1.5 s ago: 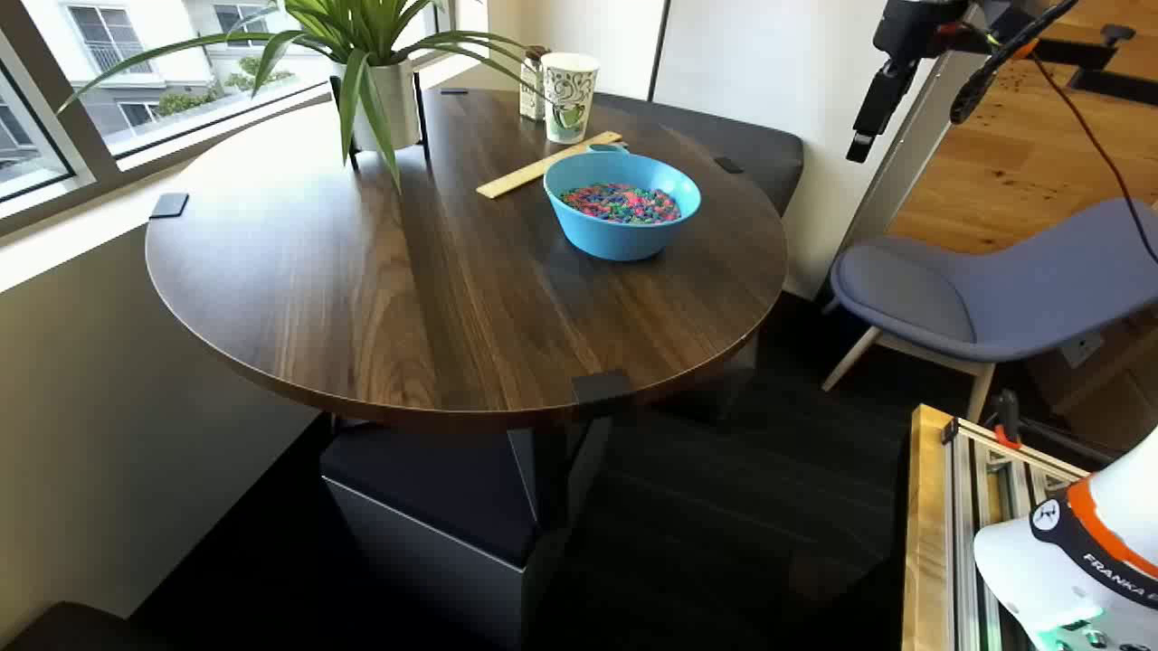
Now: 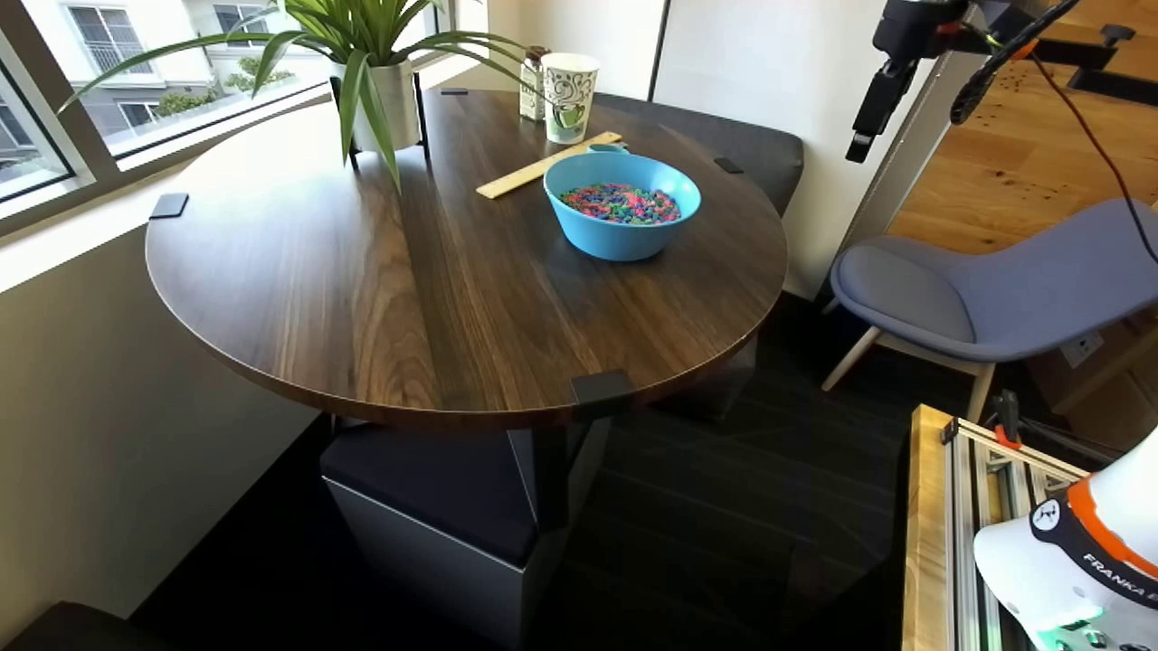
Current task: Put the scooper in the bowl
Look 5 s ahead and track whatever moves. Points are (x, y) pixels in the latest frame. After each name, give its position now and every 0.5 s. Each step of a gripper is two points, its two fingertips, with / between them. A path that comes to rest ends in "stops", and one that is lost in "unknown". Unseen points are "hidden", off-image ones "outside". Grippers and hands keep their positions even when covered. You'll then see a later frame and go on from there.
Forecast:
gripper: (872, 133)/(855, 160) (821, 111)/(798, 132) (767, 102)/(720, 105) (756, 106)/(706, 103) (744, 133)/(683, 125) (733, 129)/(669, 117) (727, 134)/(664, 120) (681, 151)/(630, 137) (654, 143)/(612, 126) (639, 159)/(606, 146) (626, 152)/(614, 147)

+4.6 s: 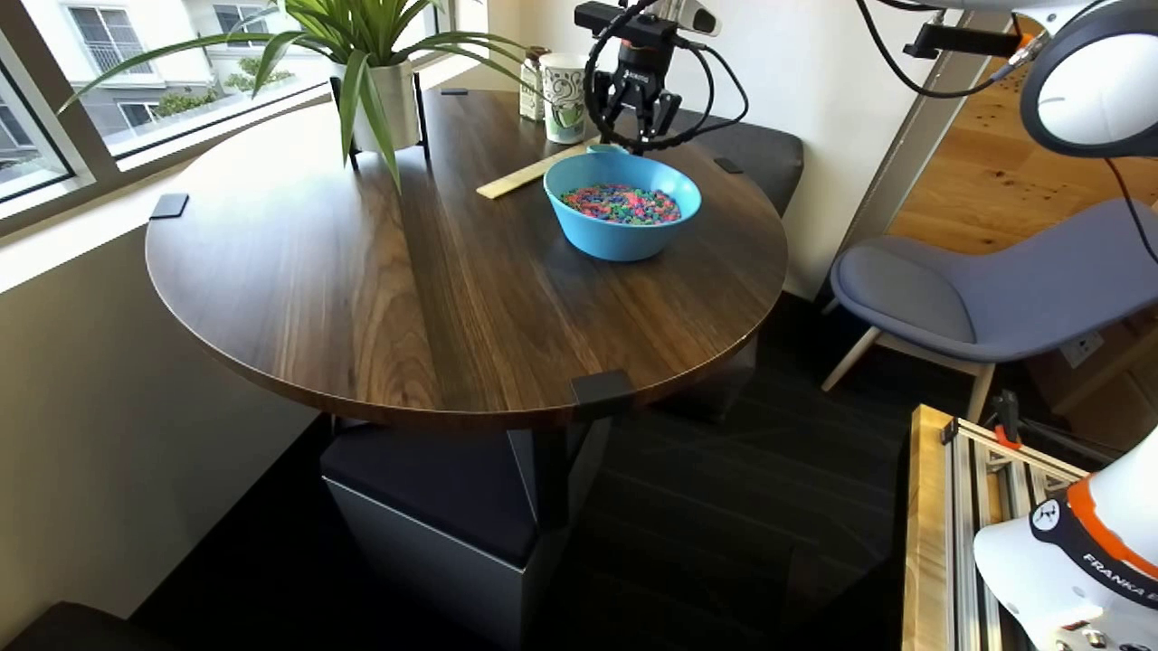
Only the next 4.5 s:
small blue scooper: (613, 157) (609, 142) (635, 77) (641, 45) (623, 71) (628, 91) (634, 111) (631, 154) (626, 170) (625, 172)
gripper: (634, 161)/(607, 150) (629, 148)/(617, 143) (662, 72)/(648, 66) (668, 20)/(651, 11) (636, 68)/(620, 59) (629, 100)/(612, 90) (644, 88)/(627, 80) (637, 138)/(619, 134) (630, 149)/(607, 146) (659, 128)/(600, 118)

